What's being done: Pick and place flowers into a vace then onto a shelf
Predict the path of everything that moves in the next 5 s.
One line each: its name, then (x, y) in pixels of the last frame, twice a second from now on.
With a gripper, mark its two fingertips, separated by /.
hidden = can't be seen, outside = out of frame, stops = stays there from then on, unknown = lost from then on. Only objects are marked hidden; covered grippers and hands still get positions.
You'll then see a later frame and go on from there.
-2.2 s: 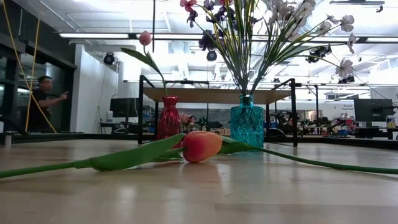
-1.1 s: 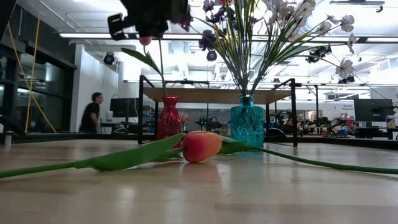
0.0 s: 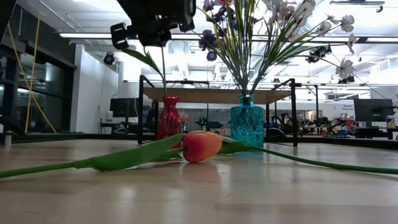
red tulip: (162, 46) (159, 55) (160, 65) (164, 66) (167, 62) (167, 60) (167, 54) (166, 38) (164, 19) (166, 19) (172, 25)
robot's left gripper: (162, 47)/(163, 47) (157, 60)/(164, 59) (153, 67)/(164, 64) (155, 65)/(165, 62) (163, 55)/(171, 54) (166, 54)/(168, 54) (167, 49)/(167, 48) (161, 27)/(162, 27) outside outside outside

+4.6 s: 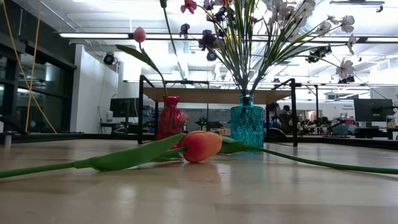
red tulip: (167, 20) (173, 26) (169, 22) (160, 26) (159, 26) (160, 26) (162, 31) (163, 34) (163, 36) (163, 37) (162, 40)
robot's left gripper: outside outside outside outside outside outside (168, 1)/(168, 1) (167, 4)/(171, 2) (169, 6)/(173, 5) (170, 14)/(179, 11) (166, 15)/(182, 10)

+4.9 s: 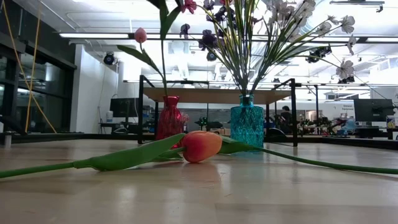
red tulip: (163, 39) (159, 44) (155, 50) (152, 53) stops
robot's left gripper: (167, 15)/(182, 10) (165, 19)/(183, 14) outside outside outside outside (76, 13)/outside (77, 64)/(55, 36) (88, 117)/(95, 121) (106, 146)/(120, 156) (98, 168)/(116, 181)

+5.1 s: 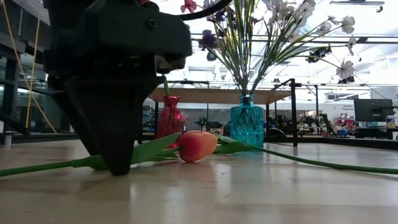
orange tulip: (124, 156) (128, 158) (160, 37) hidden hidden hidden hidden hidden (163, 22) (162, 27) (162, 33)
robot's left gripper: (94, 180)/(112, 195) (96, 192)/(100, 194) (99, 65)/(100, 64) outside outside outside outside outside outside (160, 15)/(161, 15) (160, 18)/(161, 18)

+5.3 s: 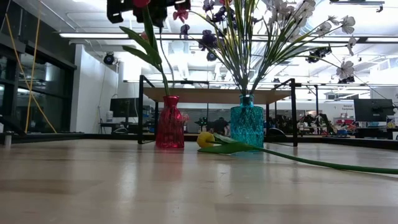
orange tulip: (161, 36) (164, 47) (166, 58) (166, 61) stops
robot's left gripper: (160, 27)/(161, 27) (158, 32)/(162, 32) (153, 34)/(167, 32) (151, 26)/(166, 23) outside outside outside outside (285, 79)/(314, 61) (272, 124)/(297, 109) (265, 158)/(290, 145)

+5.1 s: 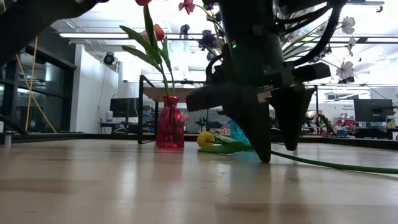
yellow tulip: (274, 152) (273, 153) (271, 155) (272, 152) (263, 61) hidden hidden hidden hidden hidden (157, 7)
robot's left gripper: (265, 161)/(289, 149) (265, 166)/(291, 158) (267, 166)/(273, 164) (279, 156)/(279, 156) (274, 58)/(274, 58) outside outside outside outside outside outside

